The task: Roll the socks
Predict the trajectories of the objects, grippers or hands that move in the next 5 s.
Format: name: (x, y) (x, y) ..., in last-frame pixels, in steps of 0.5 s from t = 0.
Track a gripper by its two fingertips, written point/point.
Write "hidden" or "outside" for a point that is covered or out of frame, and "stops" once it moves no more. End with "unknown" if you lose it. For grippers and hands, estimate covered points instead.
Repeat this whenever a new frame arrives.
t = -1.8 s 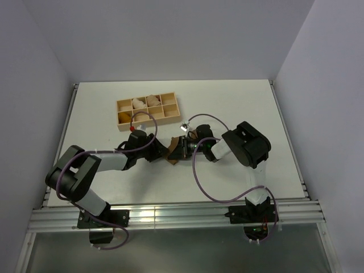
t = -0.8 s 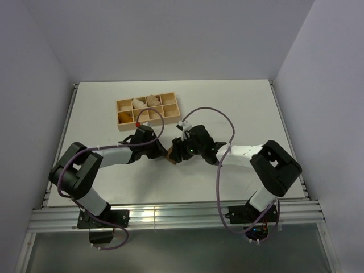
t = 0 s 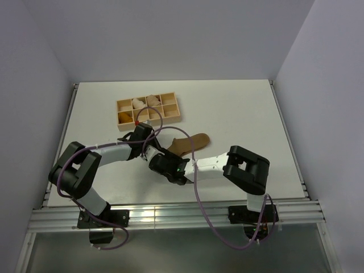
robot's left gripper: (163, 154)/(164, 153) (162, 153)/(164, 152) (150, 156)/(161, 148) (150, 155)/(161, 147) (158, 155)/(167, 149) (162, 154)/(168, 149) (166, 152)/(166, 151) (166, 152)/(167, 151) (166, 153)/(166, 152) (166, 153)/(166, 153) (162, 155)/(167, 152)
robot's right gripper: (167, 165)/(173, 156) (170, 161)/(170, 161) (168, 157)/(168, 157) (170, 157)/(170, 157) (172, 159)/(172, 159) (172, 159)/(172, 159) (172, 158)/(173, 158) (173, 152)/(181, 148) (166, 163)/(174, 154) (166, 164)/(171, 155) (169, 158)/(170, 158)

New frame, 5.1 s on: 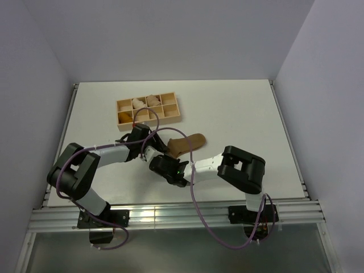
brown sock: (184, 146) (182, 146) (179, 147) (177, 148) (176, 148) (176, 148) (176, 148) (176, 148) (176, 148) (174, 147) (171, 146)
robot's left gripper: (161, 156)/(169, 150) (147, 158)/(157, 148) (147, 159)/(156, 150) (155, 157)/(163, 150) (158, 156)/(162, 152) (159, 154)/(161, 152) (159, 154)/(162, 152) (159, 154)/(162, 152) (160, 154)/(162, 152) (151, 158)/(162, 149) (142, 160)/(152, 149)
robot's right gripper: (169, 158)/(169, 158) (167, 157)/(167, 157) (166, 155)/(166, 155) (165, 158)/(165, 158) (165, 158)/(165, 158) (168, 155)/(173, 155) (165, 162)/(173, 154) (161, 166)/(167, 156) (165, 160)/(166, 158) (163, 160)/(163, 159) (162, 156)/(162, 155)

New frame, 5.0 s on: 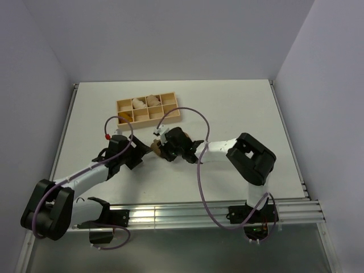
robot's left gripper: (141, 160)/(151, 149) (144, 157)/(152, 148) (149, 156)/(157, 148) (154, 153)/(161, 146) (155, 151)/(161, 146) (156, 150)/(158, 148) (156, 150)/(158, 149) (156, 151)/(158, 150) (155, 152)/(158, 150) (155, 152)/(158, 150) (147, 155)/(158, 145)
robot's right gripper: (162, 155)/(162, 154) (164, 156)/(165, 156) (165, 156)/(166, 157) (166, 157)/(166, 157) (166, 157)/(166, 157) (167, 154)/(170, 155) (166, 155)/(174, 149) (157, 162)/(164, 152) (159, 160)/(165, 151) (162, 157)/(162, 157) (161, 157)/(162, 156)

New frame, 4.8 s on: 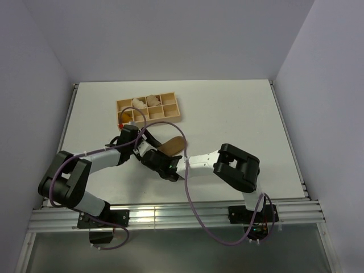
robot's left gripper: (150, 153)/(160, 144) (140, 156)/(150, 145) (139, 158)/(149, 149) (147, 153)/(156, 146) (154, 152)/(161, 147) (158, 151)/(161, 149) (159, 152)/(161, 150) (159, 152)/(161, 151) (158, 152)/(161, 150) (156, 153)/(162, 149) (149, 153)/(160, 145)
robot's right gripper: (161, 158)/(162, 157) (160, 155)/(161, 154) (161, 151)/(162, 151) (165, 155)/(166, 155) (165, 155)/(166, 155) (168, 156)/(169, 156) (170, 155)/(179, 150) (160, 163)/(168, 153) (164, 162)/(169, 154) (167, 158)/(167, 158) (169, 155)/(169, 155)

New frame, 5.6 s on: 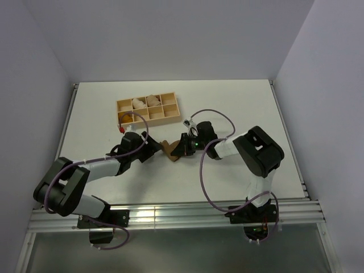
robot's left gripper: (153, 153)/(162, 146) (158, 153)/(166, 148) (165, 152)/(171, 148) (169, 150)/(170, 149) stops
robot's right gripper: (172, 154)/(172, 154) (173, 156)/(173, 156) (174, 156)/(174, 156) (176, 154)/(179, 155) (171, 157)/(180, 152) (170, 158)/(179, 152) (173, 164)/(181, 158) (173, 163)/(184, 154) (168, 165)/(176, 156) (170, 162)/(174, 157) (171, 159)/(173, 157)

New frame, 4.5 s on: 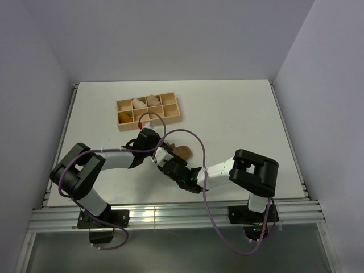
robot's left gripper: (170, 151)/(171, 150) (169, 151)/(171, 150) (169, 150)/(171, 150) (168, 150)/(169, 149) (156, 155)/(167, 146) (149, 155)/(158, 145) (160, 156)/(169, 148) (169, 154)/(178, 148) (174, 152)/(179, 149) stops
robot's right gripper: (170, 162)/(174, 157) (171, 159)/(173, 157) (167, 163)/(173, 156) (171, 157)/(171, 157) (172, 156)/(172, 156) (176, 153)/(176, 153) (182, 153)/(182, 153) (183, 156)/(183, 156) (184, 155)/(184, 155) (182, 154)/(188, 154) (180, 158)/(190, 152)

